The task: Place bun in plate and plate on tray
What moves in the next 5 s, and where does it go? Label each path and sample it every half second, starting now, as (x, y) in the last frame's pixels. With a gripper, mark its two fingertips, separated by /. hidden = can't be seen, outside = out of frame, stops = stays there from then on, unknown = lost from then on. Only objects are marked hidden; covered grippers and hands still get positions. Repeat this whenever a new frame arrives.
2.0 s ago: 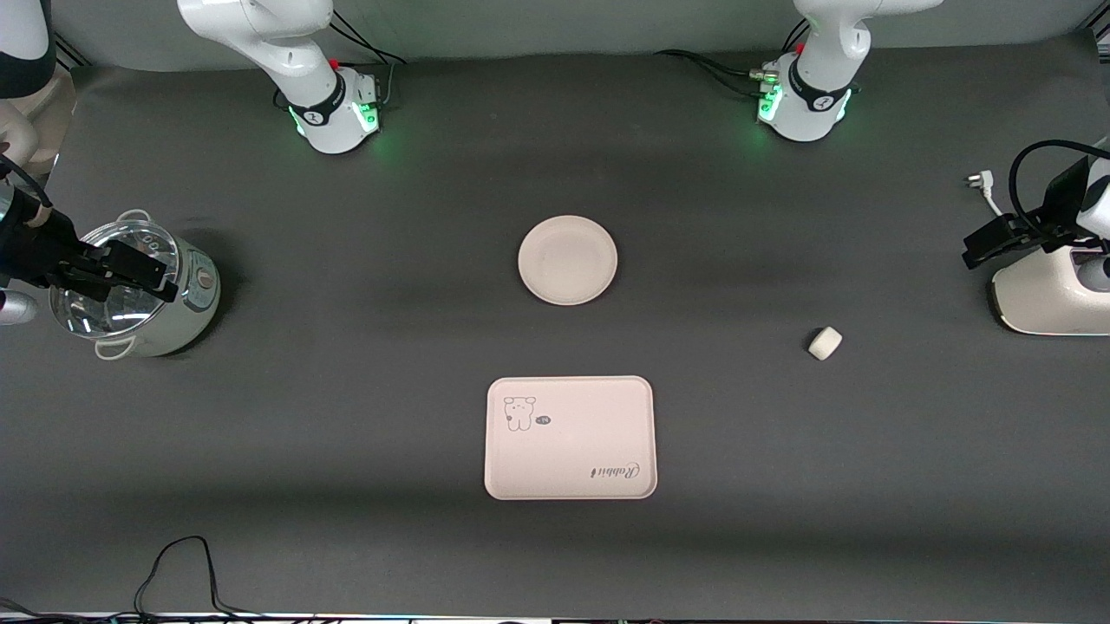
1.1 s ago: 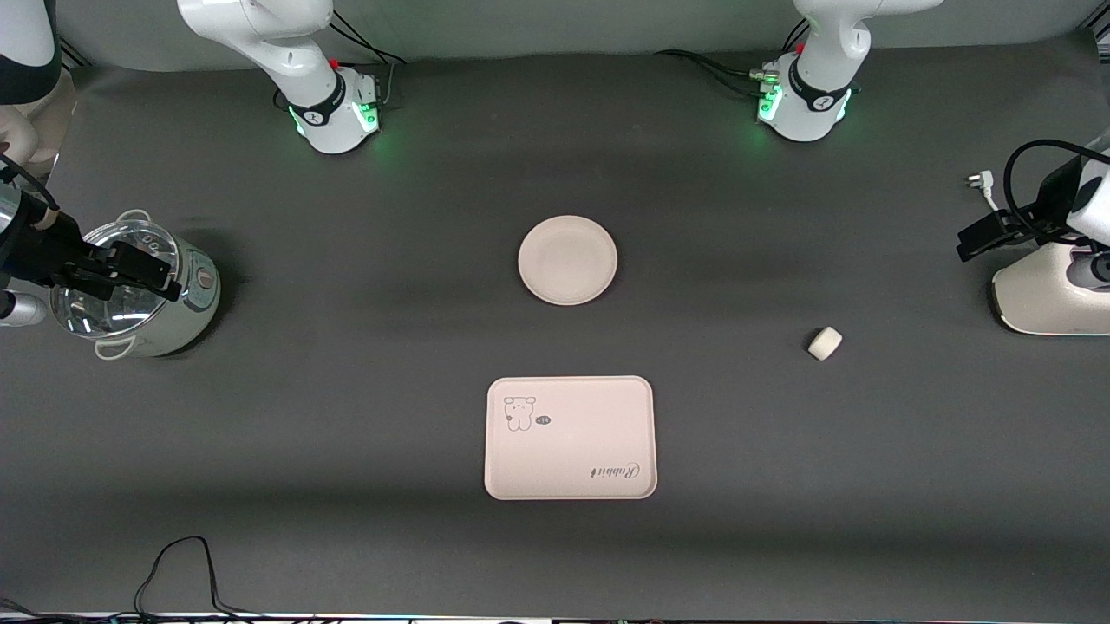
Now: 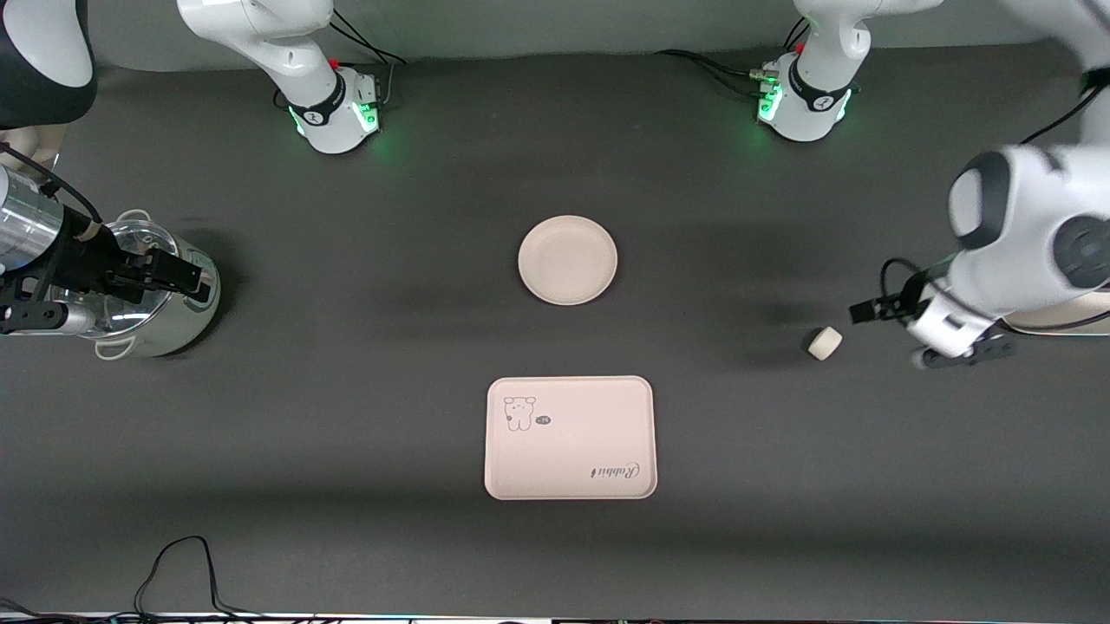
small white bun: (826, 343) (826, 343) (826, 343) (827, 343) (831, 342) (882, 301) (920, 248) (924, 213) hidden hidden hidden
robot's left gripper: (857, 315)/(910, 306) (818, 348)/(863, 341) (811, 348)/(855, 341) (810, 347)/(852, 340) (819, 348)/(831, 346) (871, 318)/(875, 318) (969, 230)/(974, 229) (885, 218)/(890, 217) (643, 241)/(647, 239) (574, 256)/(578, 255) (571, 269)/(576, 267)
robot's right gripper: (144, 297)/(205, 296) (146, 298)/(207, 297) (148, 300)/(209, 299) (156, 301)/(216, 300) (193, 306)/(253, 302) (204, 317)/(263, 314) (219, 319)/(279, 313) (270, 328)/(329, 317) (324, 331)/(380, 318) (363, 326)/(415, 313) (376, 326)/(426, 315)

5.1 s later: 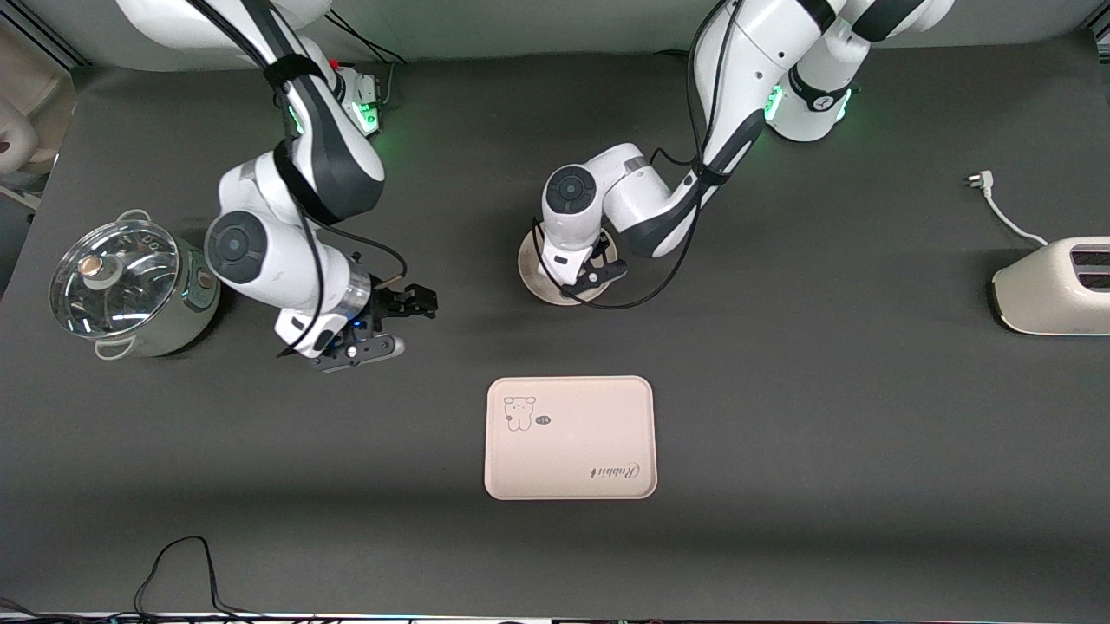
small white bun: hidden hidden hidden hidden (560, 272) (560, 272) (557, 274) (553, 288) (551, 315) (553, 374) (557, 420)
round cream plate: (567, 260) (567, 260) (567, 260) (567, 260) (567, 260) (567, 260) (566, 262) (562, 275) (562, 301) (569, 359) (571, 408)
robot's left gripper: (569, 270)/(578, 266) (554, 276)/(592, 258) (554, 276)/(592, 257) (556, 277)/(595, 258) (645, 318)/(690, 292) (822, 358)/(874, 331) (925, 320)/(987, 303) (1000, 267)/(1069, 253) (1001, 269)/(1072, 256) (990, 270)/(1059, 258) (990, 269)/(1058, 257)
robot's right gripper: (381, 325)/(430, 314) (412, 318)/(459, 305) (411, 318)/(458, 306) (416, 316)/(463, 303) (481, 297)/(525, 286) (506, 278)/(546, 267) (513, 277)/(530, 273) (517, 277)/(521, 276) (507, 294)/(510, 293) (509, 359)/(512, 359) (520, 427)/(523, 428)

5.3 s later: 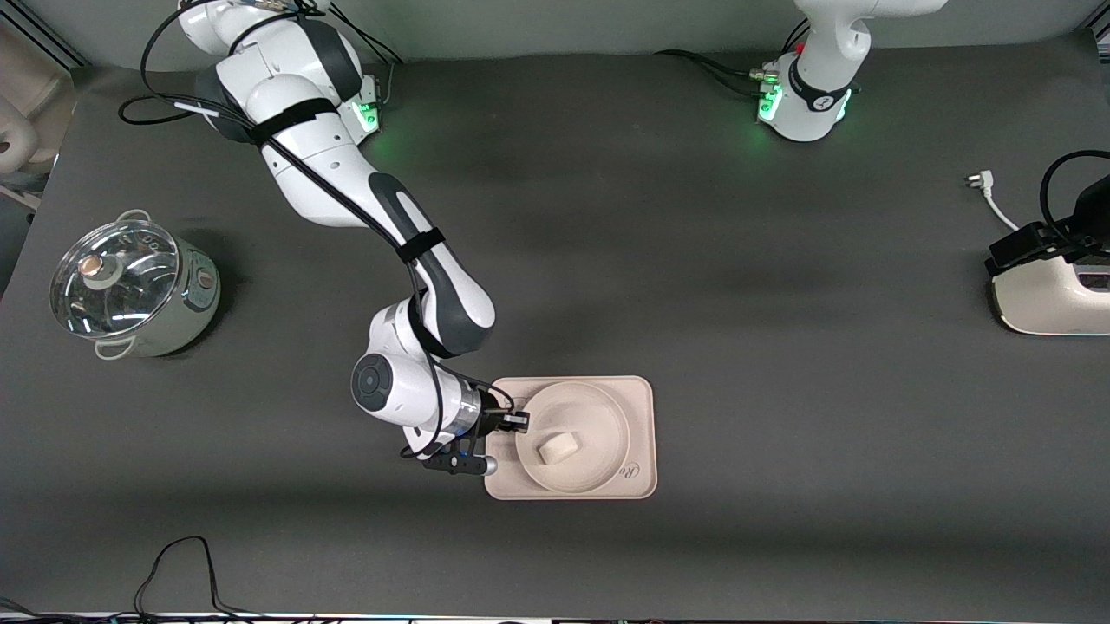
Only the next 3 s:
small white bun: (558, 447) (563, 440) (558, 425) stops
robot's left gripper: (992, 269)/(1060, 257) (996, 268)/(1065, 255) (969, 267)/(1038, 257) (962, 267)/(1030, 255) (965, 265)/(1034, 253) (968, 264)/(1036, 252) (975, 263)/(1043, 250)
robot's right gripper: (522, 427)/(524, 428) (509, 430)/(538, 429) (393, 452)/(445, 453) (222, 400)/(285, 404) (115, 367)/(175, 372) (118, 321)/(181, 320) (131, 301)/(195, 298)

